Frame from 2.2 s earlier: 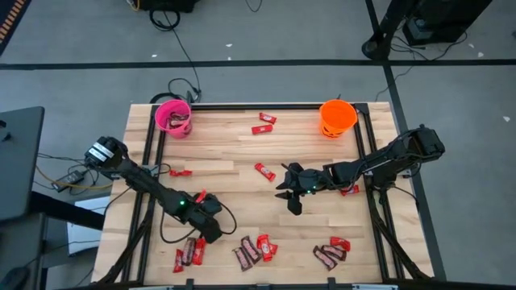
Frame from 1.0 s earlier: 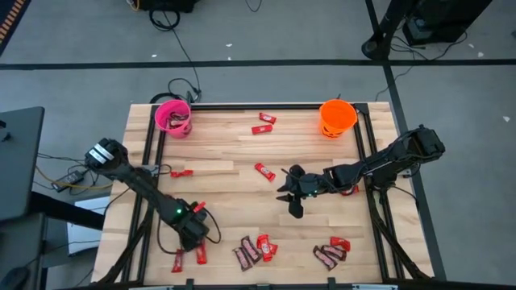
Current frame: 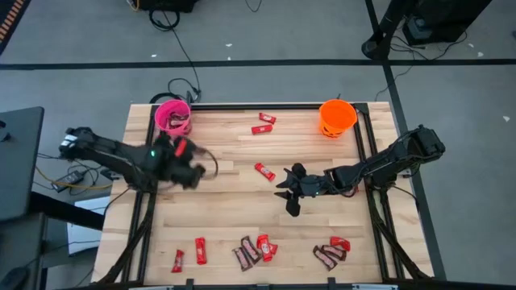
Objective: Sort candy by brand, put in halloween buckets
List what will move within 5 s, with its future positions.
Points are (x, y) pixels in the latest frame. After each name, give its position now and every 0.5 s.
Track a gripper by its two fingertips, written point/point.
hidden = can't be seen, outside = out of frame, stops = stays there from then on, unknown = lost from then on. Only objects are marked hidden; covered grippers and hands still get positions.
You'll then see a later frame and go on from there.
brown and pink candy bar: (334, 252) (334, 252) (334, 252) (334, 252) (334, 252) (334, 252) (335, 259) hidden (263, 188) hidden hidden
robot's left gripper: (191, 148)/(191, 148) (168, 111)/(168, 111) (164, 106)/(166, 106) (198, 121)/(203, 125) (237, 178)/(236, 185) (241, 190)/(241, 197) (245, 186)/(245, 193) (246, 184)/(246, 191) (261, 180)/(262, 193) (267, 175)/(269, 192) (267, 182)/(267, 186)
robot's right gripper: (275, 194)/(276, 187) (274, 194)/(276, 187) (276, 196)/(277, 188) (300, 200)/(303, 194) (321, 243)/(325, 237) (327, 255)/(330, 249) (318, 236)/(319, 235) (277, 189)/(278, 188) (262, 172)/(263, 172) (262, 177)/(262, 177) (258, 180)/(260, 174)

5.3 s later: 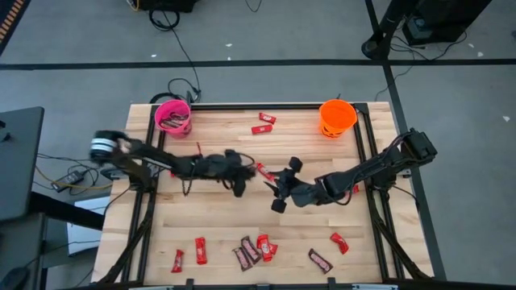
brown and pink candy bar: (320, 260) (320, 260) (320, 260) (320, 260) (320, 260) (320, 260) (320, 260) (320, 260) (317, 270) (316, 274) (317, 275)
robot's left gripper: (255, 171)/(256, 174) (199, 134)/(203, 135) (178, 120)/(184, 121) (170, 118)/(179, 120) (192, 136)/(199, 140) (226, 187)/(226, 195) (240, 217)/(241, 225) (254, 227)/(254, 236) (255, 216)/(256, 225) stops
robot's right gripper: (265, 181)/(269, 173) (272, 190)/(275, 182) (277, 183)/(281, 176) (284, 183)/(288, 176) (271, 203)/(271, 195) (272, 224)/(270, 217) (289, 235)/(288, 228) (314, 256)/(314, 247) (317, 265)/(316, 255) (328, 267)/(320, 260) (324, 274)/(311, 274)

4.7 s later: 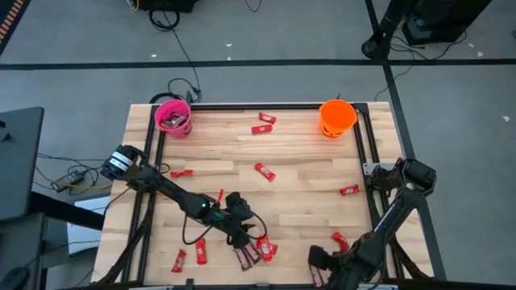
brown and pink candy bar: (316, 274) (318, 275) hidden hidden hidden (271, 201) (271, 200) (268, 198) hidden hidden hidden
robot's left gripper: (253, 216)/(255, 225) (252, 215)/(254, 224) (252, 215)/(254, 224) (260, 215)/(263, 224) (269, 206)/(273, 217) (274, 193)/(278, 209) (276, 194)/(278, 201) (274, 192)/(276, 196) (265, 176)/(267, 180) (239, 165)/(243, 168) (201, 131)/(205, 134)
robot's right gripper: (329, 268)/(319, 264) (326, 276)/(311, 276) (319, 272)/(309, 267) (303, 244)/(298, 238) (284, 208)/(282, 203) (279, 201)/(279, 195) (277, 198)/(277, 193) (275, 195)/(275, 190) (271, 185)/(272, 178) (273, 191)/(274, 180) (263, 205)/(264, 195)

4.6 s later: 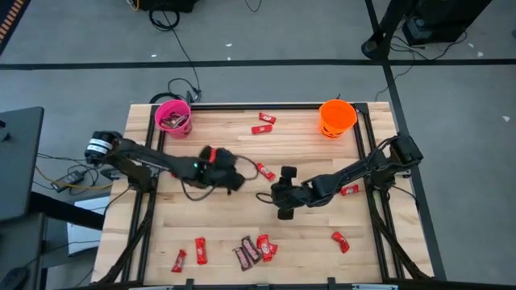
robot's left gripper: (232, 158)/(236, 162) (194, 125)/(198, 127) (170, 112)/(175, 113) (166, 111)/(179, 114) (191, 125)/(201, 131) (223, 165)/(229, 174) (225, 176)/(231, 185) (223, 175)/(229, 184) (223, 174)/(229, 183) (223, 177)/(230, 186) (231, 187)/(237, 196)
robot's right gripper: (272, 196)/(273, 186) (263, 206)/(263, 195) (263, 208)/(263, 197) (265, 212)/(264, 201) (269, 240)/(263, 229) (255, 250)/(251, 239) (249, 253)/(245, 238) (249, 220)/(248, 204) (249, 220)/(251, 205) (258, 215)/(259, 201) (259, 216)/(258, 209)

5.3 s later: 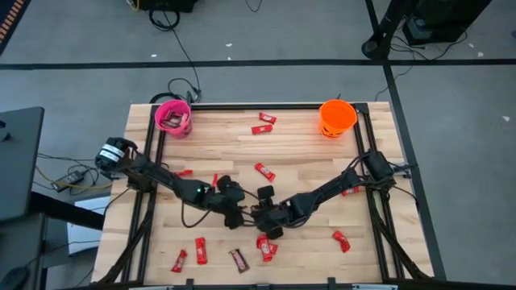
robot's left gripper: (244, 196)/(247, 206) (249, 199)/(252, 210) (253, 207)/(253, 208) (244, 203)/(245, 205) (237, 203)/(240, 210) (239, 202)/(242, 210) (234, 211)/(236, 219) stops
robot's right gripper: (258, 214)/(257, 207) (256, 214)/(254, 208) (256, 212)/(254, 206) (260, 216)/(257, 208) (263, 211)/(257, 199) (264, 209)/(259, 197) (260, 210)/(257, 198) (259, 210)/(258, 201) (259, 208)/(259, 200) (258, 210)/(259, 202) (257, 202)/(257, 201)

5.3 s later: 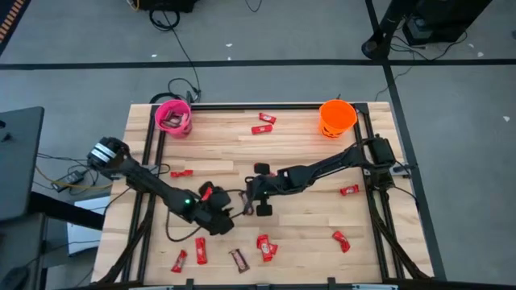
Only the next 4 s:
robot's left gripper: (230, 200)/(233, 208) (227, 180)/(230, 188) (223, 174)/(227, 181) (221, 158)/(226, 168) (238, 158)/(242, 174) (242, 162)/(245, 176) (246, 164)/(247, 176) (246, 166)/(247, 175) (233, 170)/(235, 179)
robot's right gripper: (250, 191)/(250, 191) (238, 168)/(238, 168) (241, 160)/(241, 160) (244, 163)/(244, 163) (243, 162)/(243, 162) (242, 165)/(242, 164) (241, 165)/(241, 165) (245, 161)/(245, 161) (246, 187)/(245, 183)

